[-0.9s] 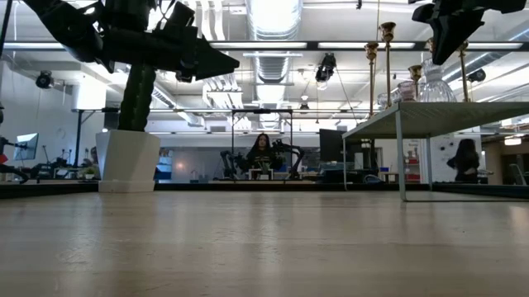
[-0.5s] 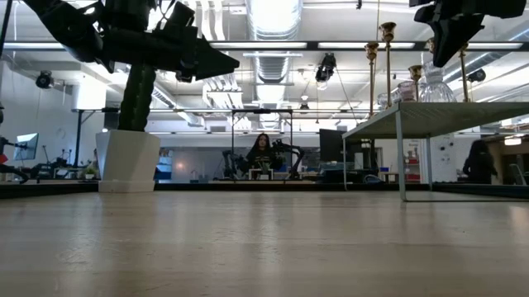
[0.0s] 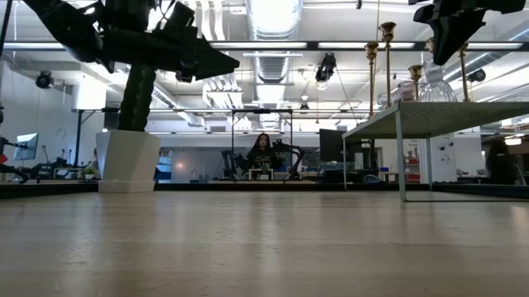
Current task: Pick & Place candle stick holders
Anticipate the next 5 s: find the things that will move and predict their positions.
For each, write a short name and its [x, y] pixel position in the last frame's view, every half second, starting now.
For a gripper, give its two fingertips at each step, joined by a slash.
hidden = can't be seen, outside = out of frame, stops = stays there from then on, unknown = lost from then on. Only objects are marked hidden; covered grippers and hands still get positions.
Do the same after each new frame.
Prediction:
robot's right gripper: [438, 65]/[437, 65] [437, 65]/[433, 64] [438, 57]/[428, 56] outside outside outside outside outside outside [476, 60]/[476, 60] [462, 66]/[462, 66]

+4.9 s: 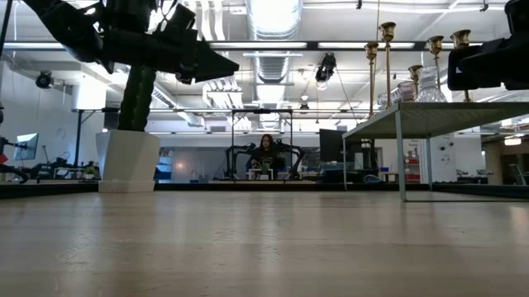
robot's left gripper: [234, 71]/[240, 65] [234, 71]/[239, 65] [233, 71]/[238, 65] [168, 48]/[155, 27] [130, 63]/[106, 49] [133, 69]/[113, 55] stops

